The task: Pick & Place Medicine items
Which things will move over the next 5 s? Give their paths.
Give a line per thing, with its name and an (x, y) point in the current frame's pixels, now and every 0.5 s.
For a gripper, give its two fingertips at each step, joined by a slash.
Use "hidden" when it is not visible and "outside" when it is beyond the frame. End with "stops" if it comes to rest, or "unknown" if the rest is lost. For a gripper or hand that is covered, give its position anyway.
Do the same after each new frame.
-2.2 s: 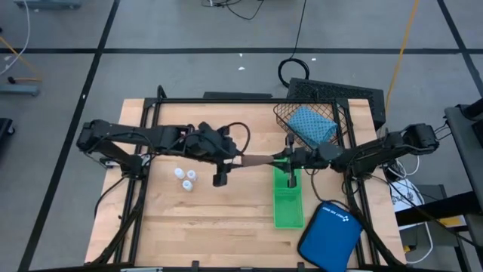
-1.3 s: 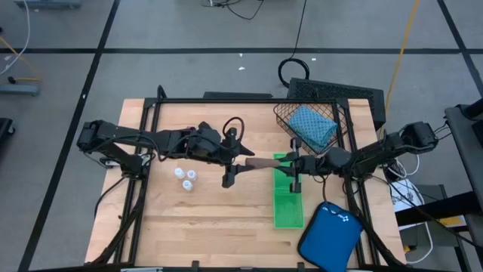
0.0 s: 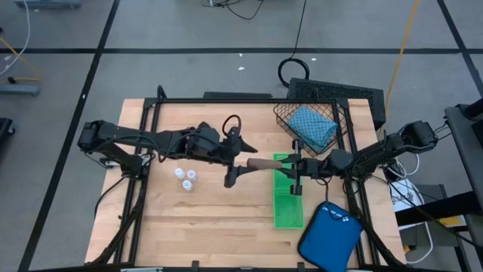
brown bandage roll: (264, 164) (259, 162) (251, 160) (249, 160) (248, 160) (251, 161) (254, 161) (262, 157) hidden (290, 171) (291, 173)
robot's left gripper: (258, 151)/(258, 168) (256, 162)/(256, 165) (243, 159)/(243, 161) (242, 162)/(242, 164) (243, 159)/(243, 161) (242, 160)/(242, 162) (237, 158)/(237, 167) (222, 135)/(224, 147) (222, 130)/(227, 141) stops
robot's right gripper: (272, 165)/(272, 163) (271, 168)/(271, 163) (270, 162)/(271, 154) (255, 151)/(258, 140) (244, 166)/(245, 153) (249, 164)/(250, 157) (258, 161)/(258, 159) (279, 159)/(281, 157) (292, 169)/(295, 168) (289, 169)/(296, 167) (281, 171)/(289, 167)

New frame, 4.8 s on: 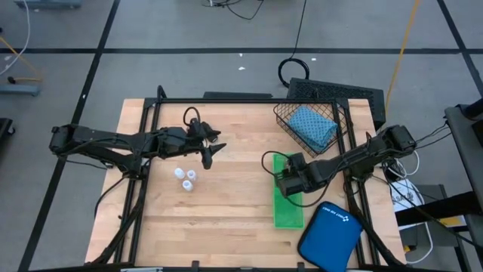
pink bandage roll: hidden hidden (190, 136) (190, 136) (188, 136) (188, 135) (203, 134) (224, 154) (232, 170) (230, 177) (230, 180)
robot's left gripper: (222, 132)/(227, 144) (216, 133)/(221, 144) (191, 131)/(200, 137) (185, 144)/(195, 146) (182, 145)/(192, 147) (184, 145)/(189, 147) (201, 141)/(204, 144) (221, 161)/(221, 164) (228, 176)/(227, 179) (225, 184)/(225, 186) (225, 187)/(224, 189)
robot's right gripper: (286, 170)/(294, 167) (273, 168)/(279, 163) (262, 157)/(266, 148) (264, 147)/(268, 139) (264, 147)/(267, 138) (263, 149)/(267, 141) (263, 149)/(267, 141) (263, 149)/(268, 141) (247, 173)/(247, 163) (243, 176)/(244, 161) (244, 180)/(242, 166)

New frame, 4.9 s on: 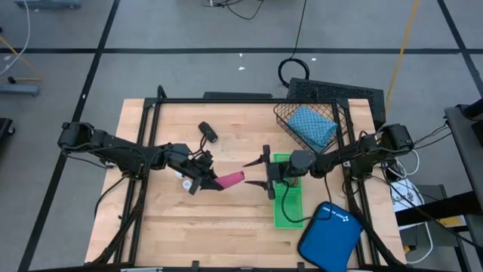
pink bandage roll: (230, 180) (229, 181) (228, 179) (237, 175) (244, 172) (245, 172) (245, 171) (266, 185) (280, 174) (285, 169) (280, 169)
robot's left gripper: (225, 187)/(224, 189) (225, 186)/(224, 189) (222, 184)/(222, 187) (232, 172)/(233, 176) (243, 173)/(243, 177) (242, 173)/(242, 178) (241, 171)/(241, 177) (245, 160)/(243, 171) (238, 148)/(237, 159) stops
robot's right gripper: (244, 180)/(243, 166) (243, 183)/(241, 169) (239, 170)/(238, 156) (241, 170)/(240, 157) (250, 176)/(249, 164) (250, 178)/(249, 168) (254, 175)/(254, 171) (268, 185)/(269, 182) (280, 171)/(283, 170) (280, 172)/(285, 170) (276, 169)/(282, 167)

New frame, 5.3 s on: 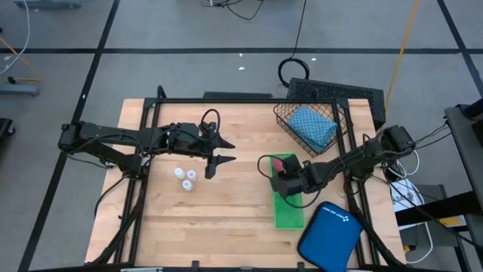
pink bandage roll: (280, 168) (285, 164) (288, 166) (289, 168) stops
robot's left gripper: (236, 147)/(236, 158) (235, 146)/(236, 157) (235, 146)/(236, 157) (235, 147)/(235, 157) (218, 139)/(217, 151) (211, 128)/(216, 136) (203, 118)/(210, 120) (205, 123)/(211, 125) (215, 142)/(219, 144) (212, 162)/(213, 168) (208, 159)/(212, 166)
robot's right gripper: (279, 171)/(284, 169) (284, 167)/(289, 165) (289, 169)/(295, 167) (287, 165)/(296, 161) (287, 158)/(294, 151) (292, 141)/(298, 130) (290, 138)/(294, 127) (286, 140)/(290, 130) (285, 153)/(286, 143) stops

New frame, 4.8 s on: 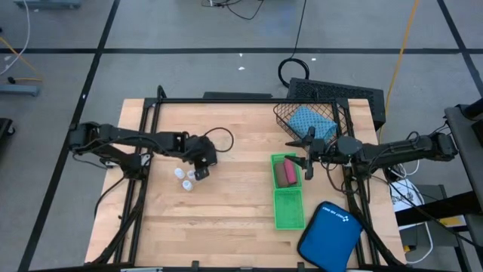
robot's left gripper: (207, 158)/(209, 166) (206, 160)/(210, 167) (225, 149)/(227, 157) (205, 147)/(211, 155) (208, 149)/(215, 159) (209, 155)/(216, 164) (213, 156)/(221, 164) (213, 157)/(223, 162) (219, 149)/(229, 153) (201, 154)/(212, 159) (203, 141)/(214, 145)

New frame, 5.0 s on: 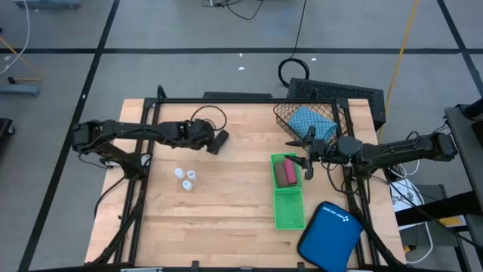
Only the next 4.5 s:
black bandage roll: (220, 140) (219, 141) (222, 140) (229, 144) (237, 149) (244, 153) (246, 159) stops
robot's left gripper: (203, 141)/(214, 145) (213, 143)/(224, 148) (211, 144)/(221, 149) (213, 141)/(224, 147) (216, 143)/(222, 147) (238, 155)/(240, 159) (240, 154)/(240, 159) (241, 156)/(240, 161) (242, 156)/(242, 161) (240, 152)/(241, 158)
robot's right gripper: (284, 154)/(286, 143) (284, 154)/(286, 143) (284, 154)/(286, 143) (284, 154)/(286, 143) (284, 154)/(286, 143) (277, 154)/(279, 143) (259, 154)/(262, 143) (247, 162)/(247, 152) (243, 167)/(244, 158) (245, 161)/(245, 159)

